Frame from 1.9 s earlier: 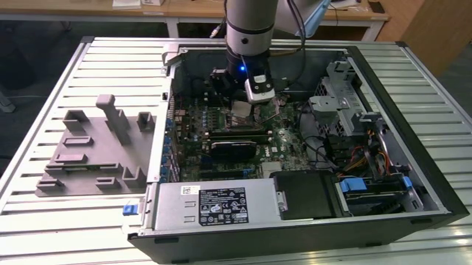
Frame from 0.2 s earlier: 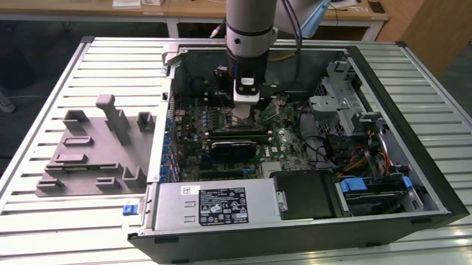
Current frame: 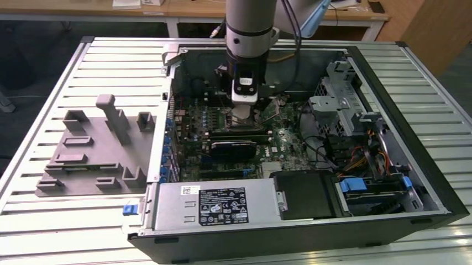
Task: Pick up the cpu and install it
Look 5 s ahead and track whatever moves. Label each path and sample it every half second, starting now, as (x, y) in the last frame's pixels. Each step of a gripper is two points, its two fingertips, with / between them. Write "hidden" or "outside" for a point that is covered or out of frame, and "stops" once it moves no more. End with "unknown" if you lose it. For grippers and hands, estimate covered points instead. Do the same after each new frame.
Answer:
gripper: (251, 118)/(236, 110) (251, 119)/(236, 110) (251, 120)/(237, 110) (251, 121)/(238, 110) (250, 122)/(239, 110) (250, 123)/(240, 111) (249, 124)/(241, 111) (249, 125)/(242, 111) stops

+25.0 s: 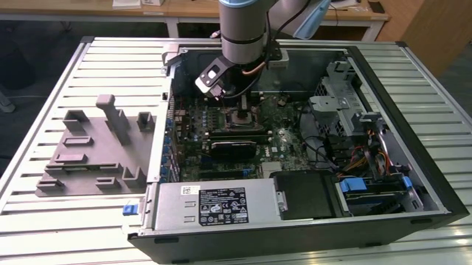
gripper: (242, 118)/(242, 118) (242, 115)/(242, 114) (243, 111)/(243, 110) (243, 107)/(243, 107) (244, 106)/(243, 106) (244, 106)/(244, 106) (244, 106)/(244, 106) (244, 105)/(244, 105) stops

